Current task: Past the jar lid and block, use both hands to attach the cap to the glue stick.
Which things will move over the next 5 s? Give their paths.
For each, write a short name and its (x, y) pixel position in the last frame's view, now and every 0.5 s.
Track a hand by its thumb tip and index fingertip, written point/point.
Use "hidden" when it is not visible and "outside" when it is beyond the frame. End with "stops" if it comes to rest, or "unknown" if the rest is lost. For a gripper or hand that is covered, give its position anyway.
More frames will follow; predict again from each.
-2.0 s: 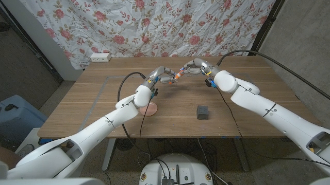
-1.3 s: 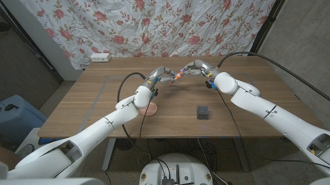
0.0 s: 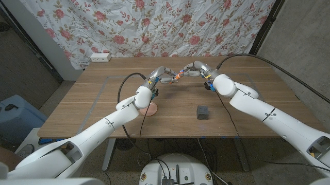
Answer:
right hand: (183, 74)/(180, 71) (183, 75)/(180, 71) (182, 75)/(180, 72) (181, 75)/(180, 71) (181, 74)/(179, 69) (178, 74)/(179, 67) (178, 71)/(180, 64) stops

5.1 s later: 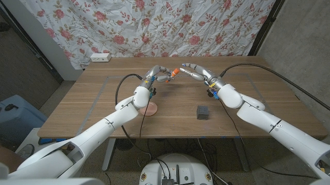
right hand: (180, 69)/(182, 64) (178, 71)/(180, 66) (176, 73)/(178, 68) (175, 73)/(177, 69) (174, 75)/(177, 68) (174, 75)/(177, 69) (174, 75)/(177, 69) (174, 75)/(177, 69) (173, 75)/(176, 69) (175, 75)/(177, 69) (176, 73)/(179, 70)

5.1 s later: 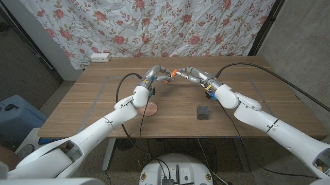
orange and white glue stick: (170, 78) (168, 78) (166, 79) (163, 79) (161, 80) (159, 81) (157, 84) (156, 86) (155, 88) (155, 89) (155, 91)
orange glue cap: (175, 72) (174, 72) (171, 73) (169, 75) (167, 76) (164, 79) (163, 82) (163, 84) (162, 86) (162, 88) (162, 90)
left hand: (170, 79)/(170, 73) (169, 79)/(169, 75) (166, 80)/(166, 75) (163, 80)/(163, 76) (161, 81)/(161, 77) (158, 83)/(159, 79) (157, 86)/(158, 80) (156, 87)/(158, 82) (155, 89)/(157, 83) (155, 91)/(157, 85) (156, 93)/(157, 87)
right hand: (177, 73)/(179, 70) (179, 70)/(182, 68) (181, 68)/(184, 66) (184, 65)/(187, 65) (188, 64)/(191, 64) (192, 63)/(195, 65) (199, 61)/(199, 64) (203, 61)/(201, 65) (207, 61)/(204, 67) (209, 61)/(205, 67) (210, 61)/(206, 68)

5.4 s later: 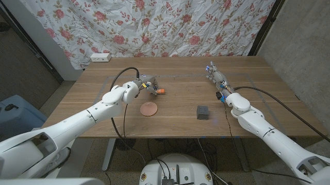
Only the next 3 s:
left hand: (156, 94)/(157, 88) (156, 95)/(157, 89) (156, 95)/(157, 89) (154, 93)/(155, 87) (155, 92)/(154, 83) (156, 87)/(154, 79) (156, 83)/(152, 75)

